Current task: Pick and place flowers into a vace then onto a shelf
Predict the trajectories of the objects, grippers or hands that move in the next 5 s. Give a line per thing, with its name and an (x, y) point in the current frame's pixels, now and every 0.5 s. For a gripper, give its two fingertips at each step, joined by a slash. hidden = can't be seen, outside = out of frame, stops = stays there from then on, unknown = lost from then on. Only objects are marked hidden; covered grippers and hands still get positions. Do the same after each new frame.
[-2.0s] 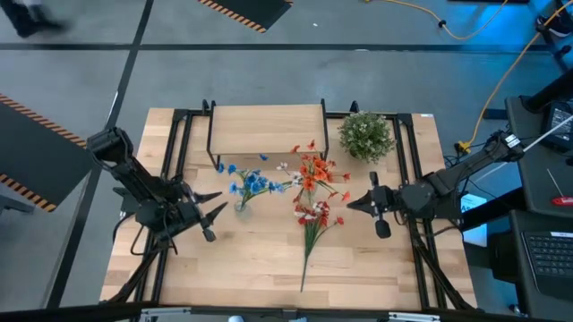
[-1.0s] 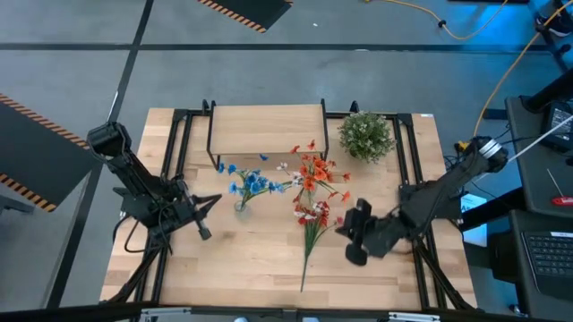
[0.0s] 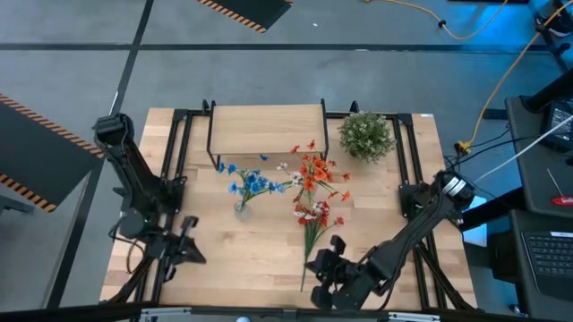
red flower bunch: (314, 228) (314, 228) (314, 228) (314, 228) (314, 228) (314, 228) (314, 227) (312, 226) (310, 226) (307, 231) (297, 240)
robot's left gripper: (205, 262)/(205, 262) (212, 249)/(212, 249) (221, 218)/(221, 218) (216, 211)/(216, 211) stops
robot's right gripper: (305, 266)/(305, 265) (300, 265)/(301, 264) (298, 261)/(298, 261) (321, 258)/(321, 258) (310, 256)/(314, 254) (305, 254)/(315, 248) (305, 254)/(316, 249) (301, 245)/(313, 241) (306, 244)/(311, 242) (314, 245)/(314, 245) (312, 255)/(312, 255)

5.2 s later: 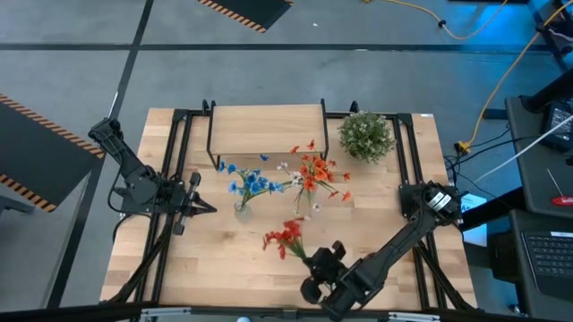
red flower bunch: (292, 245) (289, 252) (289, 243) (288, 233) (287, 224) (261, 226) (247, 227) stops
robot's left gripper: (217, 211)/(217, 211) (215, 212)/(215, 213) (216, 212)/(215, 215) (220, 211)/(217, 219) (224, 199)/(221, 216) (230, 204)/(228, 222) (241, 209)/(238, 228) (253, 214)/(250, 233) (253, 215)/(250, 233) (254, 217)/(252, 228) (252, 223)/(252, 227)
robot's right gripper: (304, 260)/(305, 260) (306, 264)/(306, 263) (294, 245)/(294, 244) (285, 222)/(285, 221) (282, 225)/(282, 224) (256, 227)/(256, 226) (244, 230)/(244, 229) stops

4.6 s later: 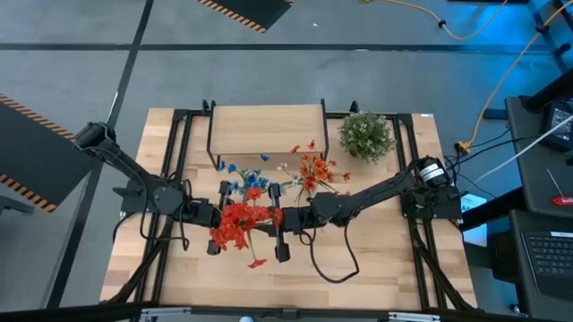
red flower bunch: (244, 223) (244, 225) (240, 228) (230, 211) (218, 202) (210, 199) (205, 191) (213, 186) (222, 187) (228, 189) (232, 191)
robot's left gripper: (255, 216)/(253, 226) (252, 224)/(252, 227) (252, 223)/(252, 225) (238, 211)/(238, 213) (222, 203)/(222, 205) (221, 205)/(221, 206) (220, 201)/(220, 202) (227, 198)/(227, 199) (232, 198)/(232, 199) (237, 200)/(237, 200) (239, 203)/(239, 204)
robot's right gripper: (244, 227)/(244, 226) (244, 228)/(244, 227) (245, 234)/(244, 224) (258, 226)/(258, 209) (276, 238)/(276, 237) (289, 239)/(289, 238) stops

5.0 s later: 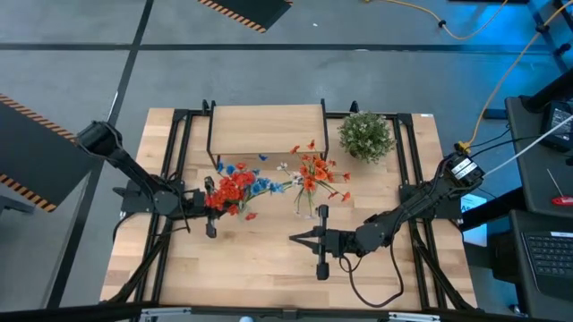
robot's left gripper: (239, 203)/(239, 204) (240, 204)/(240, 205) (241, 206)/(242, 207) (241, 202)/(242, 208) (238, 202)/(239, 212) (229, 200)/(232, 211) (219, 205)/(221, 217) (214, 216)/(214, 228) (220, 216)/(221, 228) (222, 209)/(224, 223) (226, 205)/(228, 222)

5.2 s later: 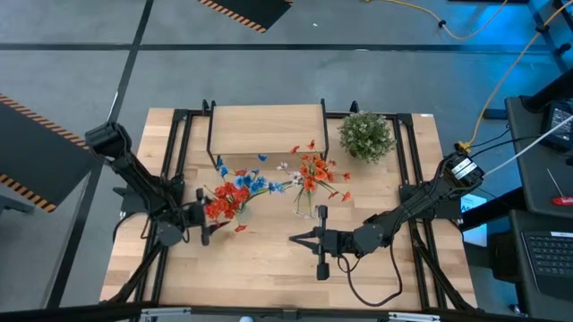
robot's left gripper: (228, 206)/(230, 222) (234, 206)/(237, 222) (240, 206)/(243, 222) (245, 204)/(247, 220) (247, 203)/(250, 217) (248, 205)/(251, 217) (248, 205)/(250, 217) (248, 205)/(250, 217) (249, 207)/(249, 217) (247, 206)/(248, 219) (247, 203)/(248, 219)

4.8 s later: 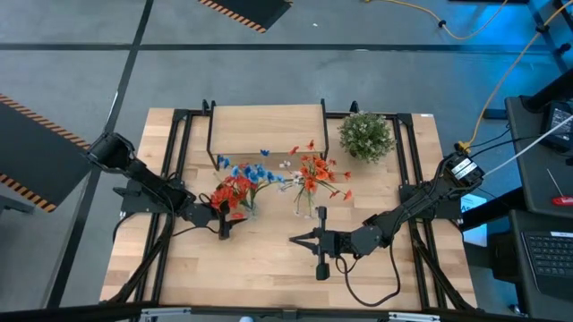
robot's left gripper: (247, 203)/(248, 219) (247, 202)/(248, 220) (249, 204)/(250, 222) (252, 203)/(253, 221) (252, 200)/(254, 218) (253, 199)/(255, 217) (254, 204)/(254, 216) (254, 204)/(255, 216) (256, 197)/(257, 211) (256, 197)/(257, 209) (256, 201)/(257, 206)

